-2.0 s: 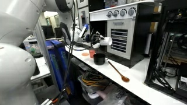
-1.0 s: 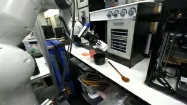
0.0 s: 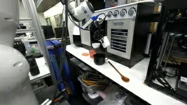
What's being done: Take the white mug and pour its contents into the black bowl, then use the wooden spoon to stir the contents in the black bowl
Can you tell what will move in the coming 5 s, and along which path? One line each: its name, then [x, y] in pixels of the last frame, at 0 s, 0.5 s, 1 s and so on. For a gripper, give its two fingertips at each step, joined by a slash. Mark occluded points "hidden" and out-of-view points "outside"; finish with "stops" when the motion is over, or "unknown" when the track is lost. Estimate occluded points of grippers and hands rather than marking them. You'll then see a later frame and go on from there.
white mug: [105, 42] [109, 41] [114, 45] [120, 50] [124, 54] [125, 57] [127, 60] [128, 63] [129, 64] [128, 65] [128, 66]
gripper: [103, 43]/[102, 43] [106, 43]/[105, 43] [109, 46]/[108, 46] [115, 53]/[114, 53] [118, 57]/[117, 57] [119, 59]/[119, 59] [121, 64]/[121, 63] [123, 66]/[122, 66] [124, 67]/[123, 66] [123, 67]/[123, 67] [123, 68]/[122, 68]

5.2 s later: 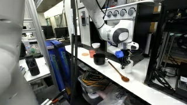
gripper: [123, 69]/[122, 68] [123, 70]/[122, 69] [122, 71]/[122, 71] [124, 72]/[121, 70] [126, 72]/[119, 66] [120, 65]/[112, 61] [116, 55]/[106, 53] [109, 52]/[99, 50] [107, 52]/[96, 51] stops

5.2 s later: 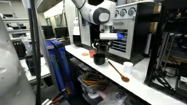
gripper: [107, 51]/[98, 52] [109, 54]/[99, 55] [111, 58]/[102, 59] [112, 61]/[103, 63] [112, 62]/[103, 65] [114, 63]/[106, 66] [117, 65]/[108, 68] [118, 68]/[109, 71] [119, 68]/[110, 72] stops

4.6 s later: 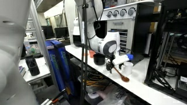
black bowl with handle: [100, 59] [100, 59] [100, 59] [100, 59] [100, 59] [100, 59] [100, 59] [100, 59] [100, 59] [95, 59] [92, 59]
gripper: [119, 69]/[111, 73] [118, 70]/[110, 73] [116, 72]/[108, 75] [116, 71]/[108, 74] [115, 68]/[107, 71] [115, 68]/[107, 71] [116, 67]/[108, 71] [116, 68]/[108, 71] [116, 70]/[109, 72] [114, 71]/[112, 72] [114, 71]/[112, 72]

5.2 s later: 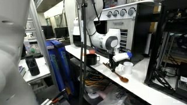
wooden spoon: [116, 73] [117, 71] [113, 63] [109, 54] [105, 46] [98, 39] [92, 33] [87, 34] [86, 39] [86, 40] [86, 41]
gripper: [114, 71]/[113, 72] [114, 69]/[113, 70] [114, 63]/[113, 64] [112, 55]/[110, 55] [103, 43]/[102, 44] [97, 37]/[96, 37] [92, 32]/[90, 32] [87, 33]/[85, 33] [86, 38]/[85, 38] [86, 39]/[84, 40] [85, 41]/[84, 41]

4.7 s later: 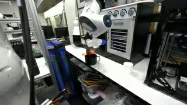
wooden spoon: [86, 41] [86, 42] [87, 43] [87, 43] [86, 42] [86, 41] [86, 41] [86, 42] [86, 43] stops
gripper: [85, 40]/[84, 40] [86, 42]/[84, 42] [87, 43]/[86, 43] [87, 43]/[86, 43] [87, 43]/[85, 43] [86, 41]/[85, 41] [86, 41]/[85, 41] [86, 42]/[85, 43] [86, 44]/[85, 44] [86, 45]/[85, 45] [87, 45]/[86, 46]

